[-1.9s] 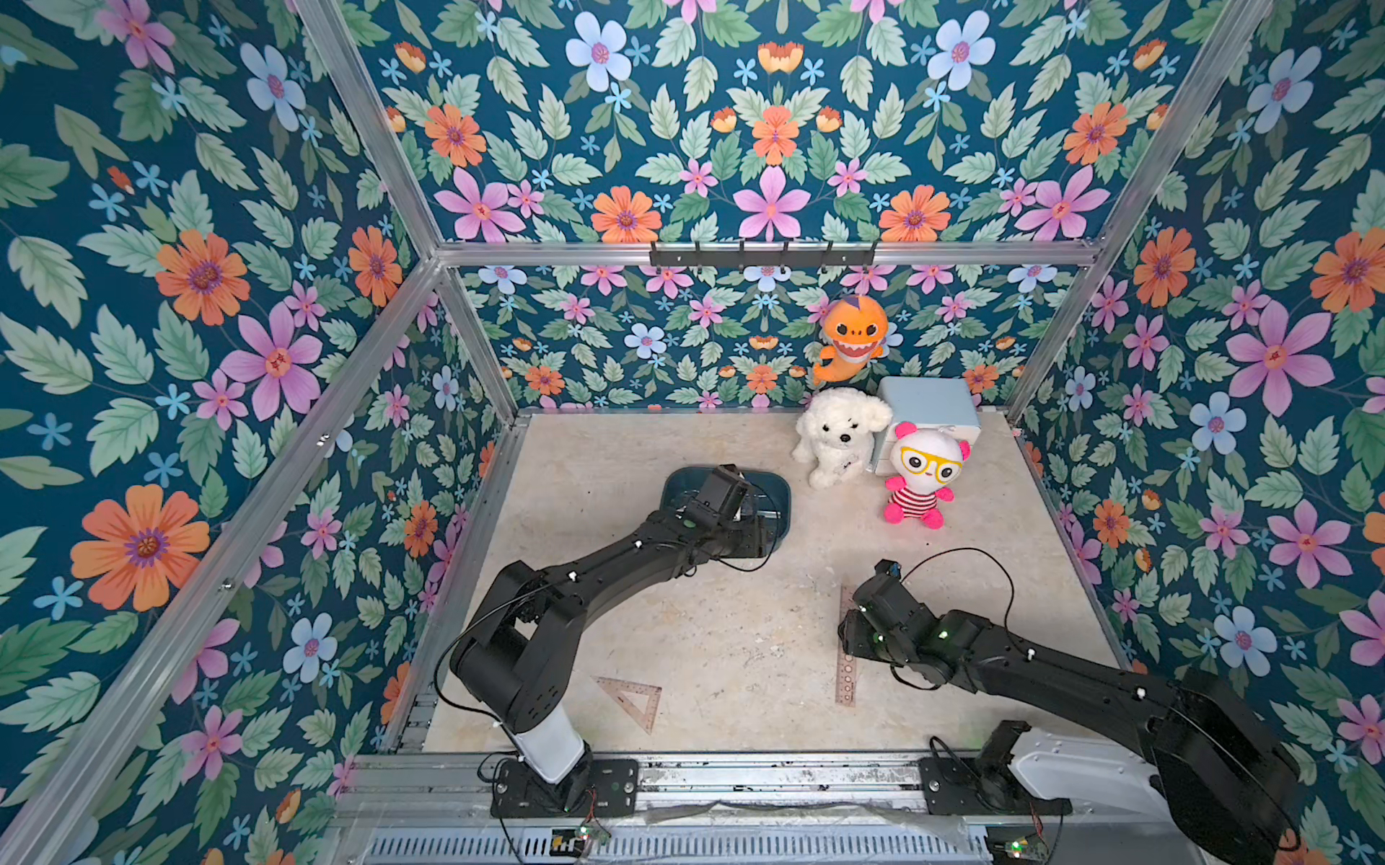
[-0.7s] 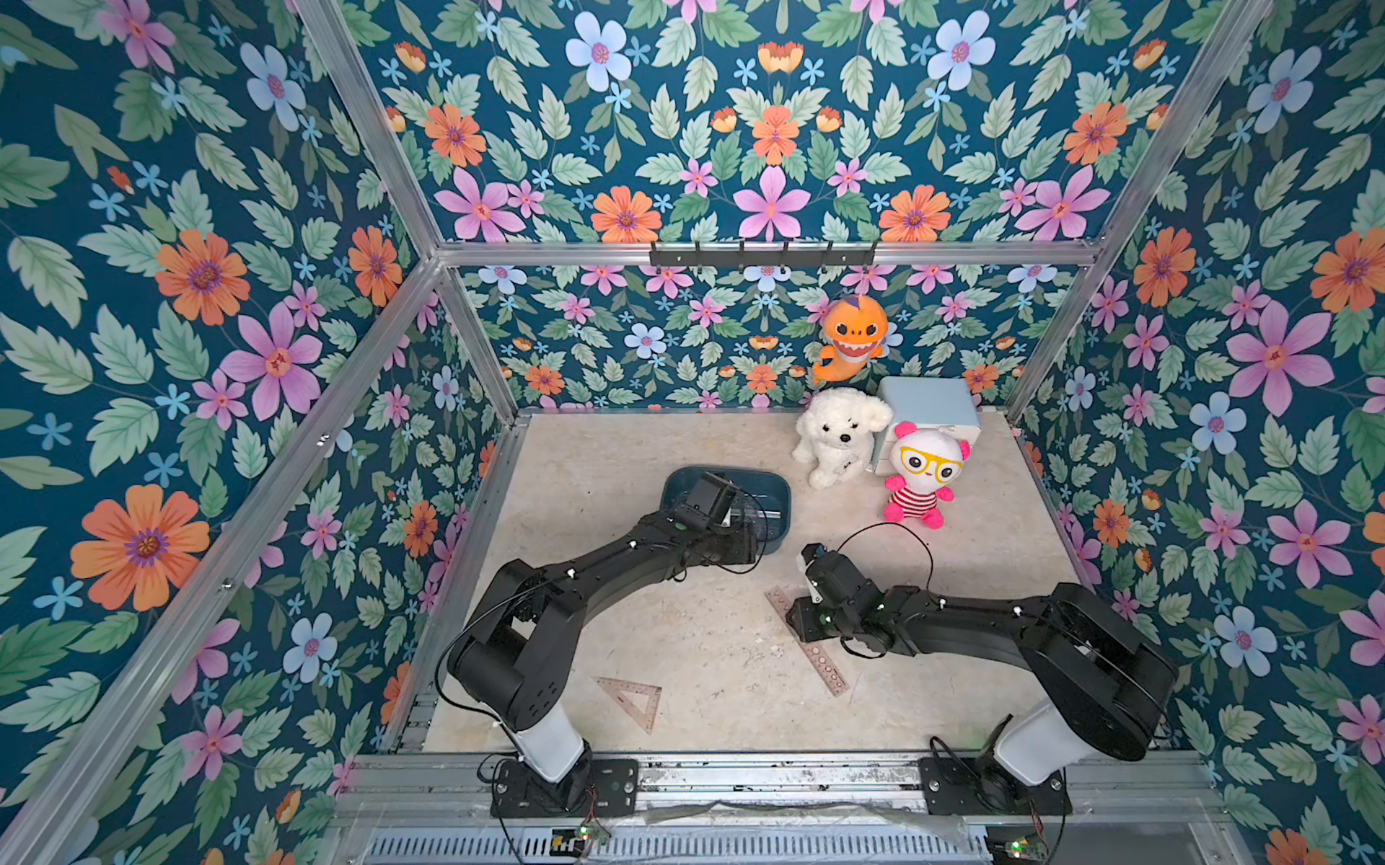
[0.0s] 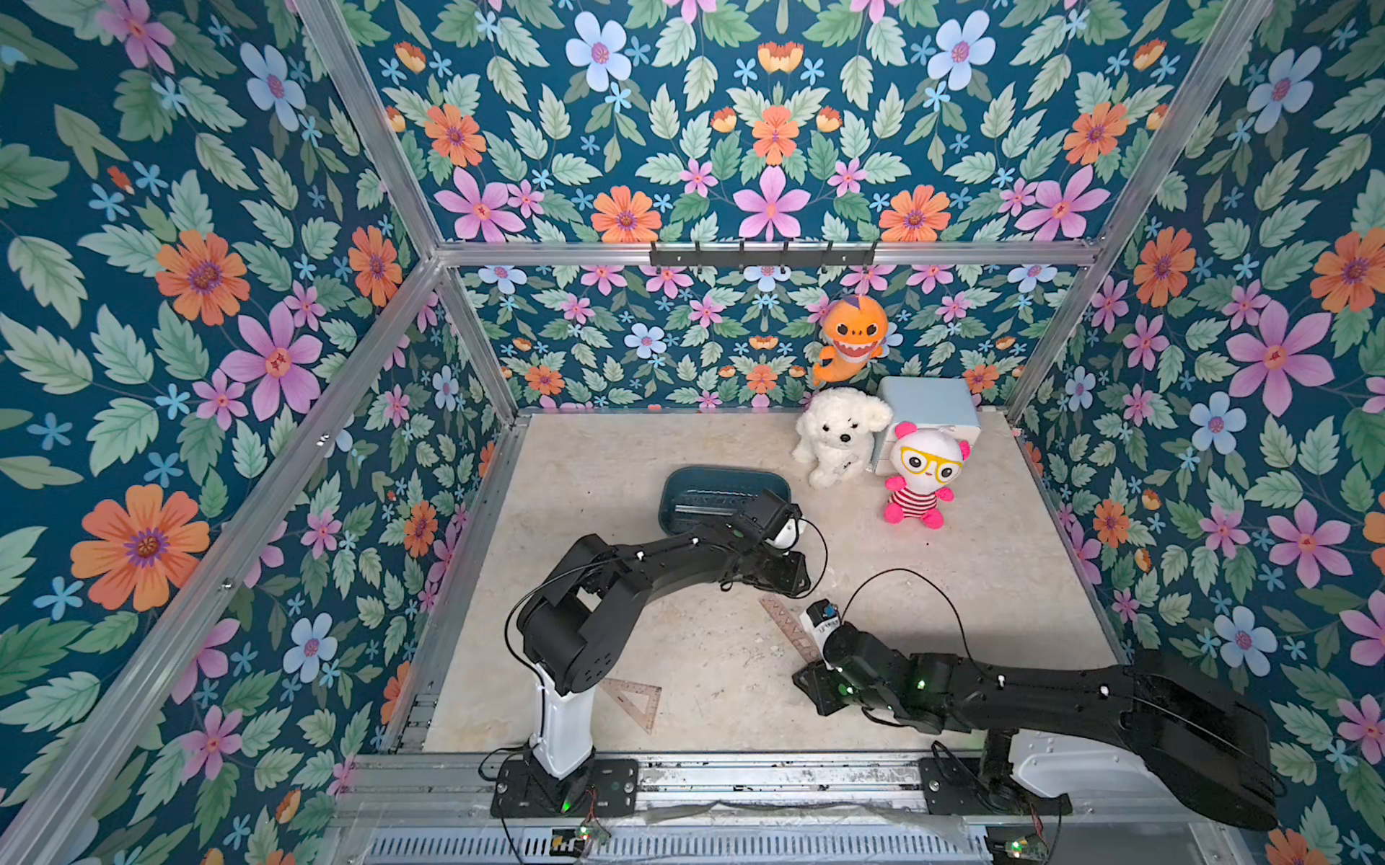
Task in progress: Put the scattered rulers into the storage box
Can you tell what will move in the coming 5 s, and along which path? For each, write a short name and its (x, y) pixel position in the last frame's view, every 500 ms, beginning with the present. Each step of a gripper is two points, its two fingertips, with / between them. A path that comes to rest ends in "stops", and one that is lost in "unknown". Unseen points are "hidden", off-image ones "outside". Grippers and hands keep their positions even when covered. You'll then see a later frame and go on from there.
pink translucent straight ruler: (803, 642) (805, 644) (807, 631) (796, 627) (796, 625) (794, 625) (790, 621) (771, 579) (750, 522) (736, 513) (733, 515)
left gripper: (811, 590)/(805, 582) (807, 610)/(801, 601) (792, 627)/(788, 618) (794, 634)/(790, 625) (788, 625)/(786, 616) (788, 616)/(786, 608) (796, 608)/(794, 601) (777, 577)/(774, 569) (754, 527)/(749, 517) (747, 521)/(738, 506) (731, 508)/(723, 492)
right gripper: (801, 688)/(792, 677) (816, 688)/(807, 675) (838, 655)/(833, 640) (811, 614)/(807, 599) (807, 610)/(803, 597) (799, 612)/(796, 603) (794, 610)/(794, 601) (814, 602)/(811, 594) (832, 586)/(827, 576) (844, 582)/(840, 573) (820, 594)/(816, 585)

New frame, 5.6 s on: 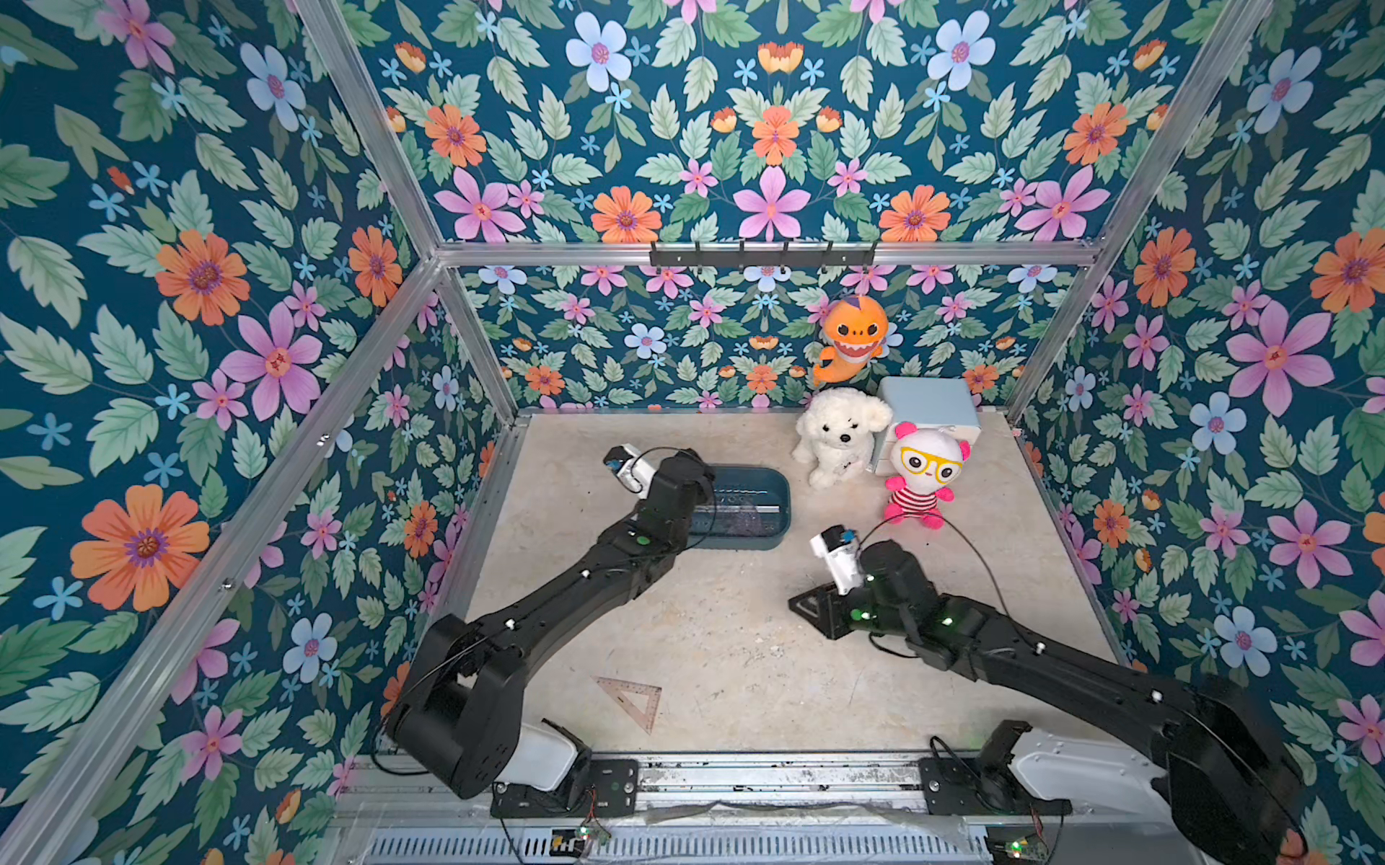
pink translucent triangle ruler: (634, 698) (634, 698) (641, 696) (666, 689) (679, 686) (680, 677) (682, 655) (684, 651) (686, 651) stops
left gripper: (712, 493)/(706, 476) (613, 507)/(606, 494) (593, 514)/(587, 502) (615, 534)/(609, 523) (631, 561)/(624, 550) (640, 573)/(634, 563) (654, 569)/(649, 560) (675, 603)/(671, 595) (672, 638)/(667, 629) stops
right gripper: (792, 608)/(788, 599) (660, 689)/(647, 676) (641, 715)/(620, 702) (688, 695)/(667, 681) (707, 701)/(686, 687) (702, 708)/(681, 693) (716, 683)/(695, 664) (734, 644)/(721, 629) (730, 621)/(722, 611) stops

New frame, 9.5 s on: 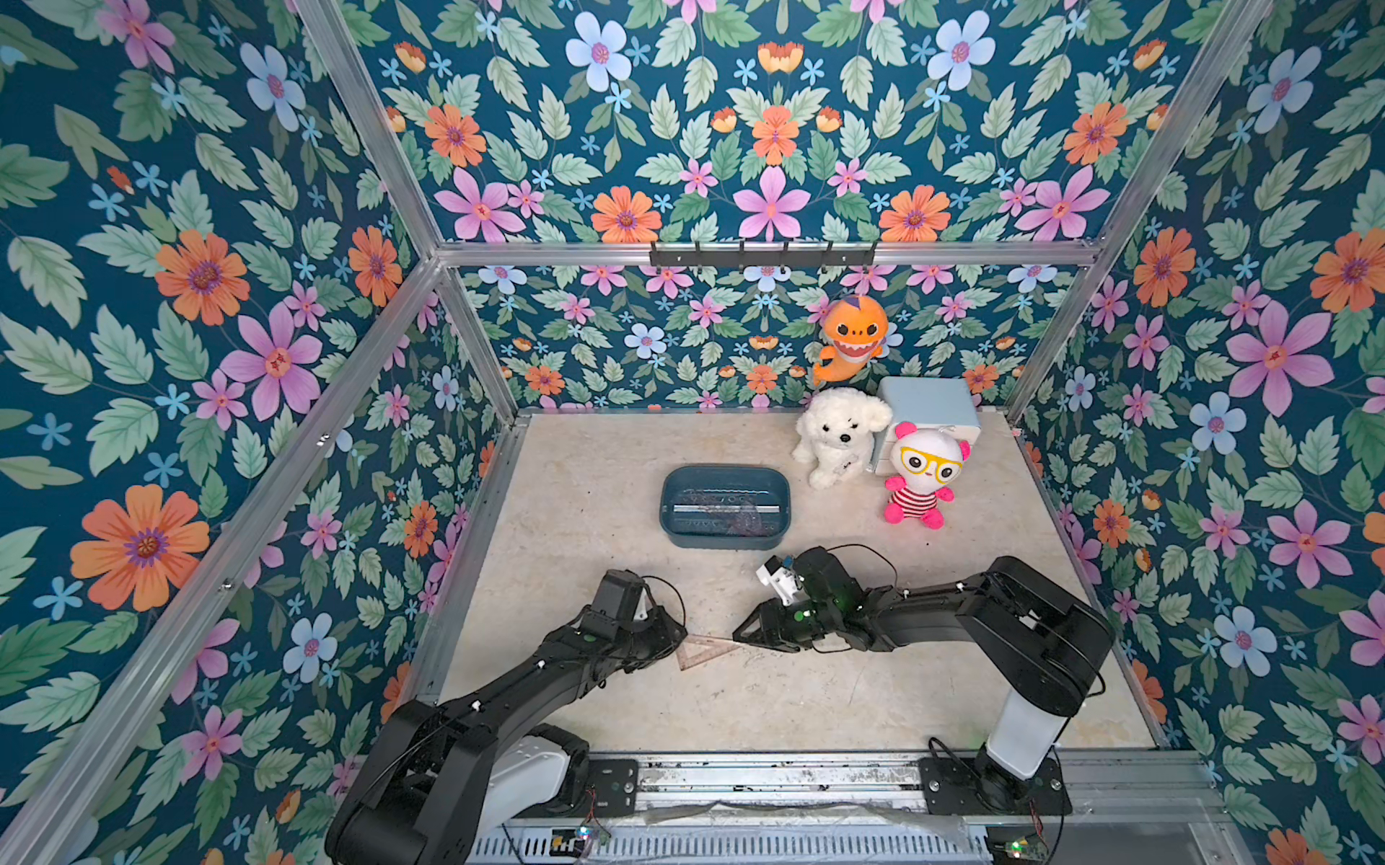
pink translucent triangle ruler: (703, 651) (703, 651) (709, 601) (716, 552) (719, 512) stops
left gripper: (688, 636)/(684, 629) (688, 636)/(684, 629) (677, 600)/(672, 590) (665, 565)/(661, 551) (656, 535)/(651, 518) (658, 531)/(651, 513) (655, 541)/(646, 515) (619, 550)/(632, 524) (566, 548)/(618, 532) (534, 545)/(611, 533) (534, 538)/(612, 525)
right gripper: (734, 640)/(731, 634) (731, 644)/(727, 638) (735, 600)/(730, 593) (738, 555)/(733, 548) (738, 518)/(734, 511) (727, 513)/(723, 505) (800, 557)/(796, 531) (874, 580)/(872, 544) (912, 564)/(918, 531) (934, 554)/(944, 523) (931, 556)/(939, 523)

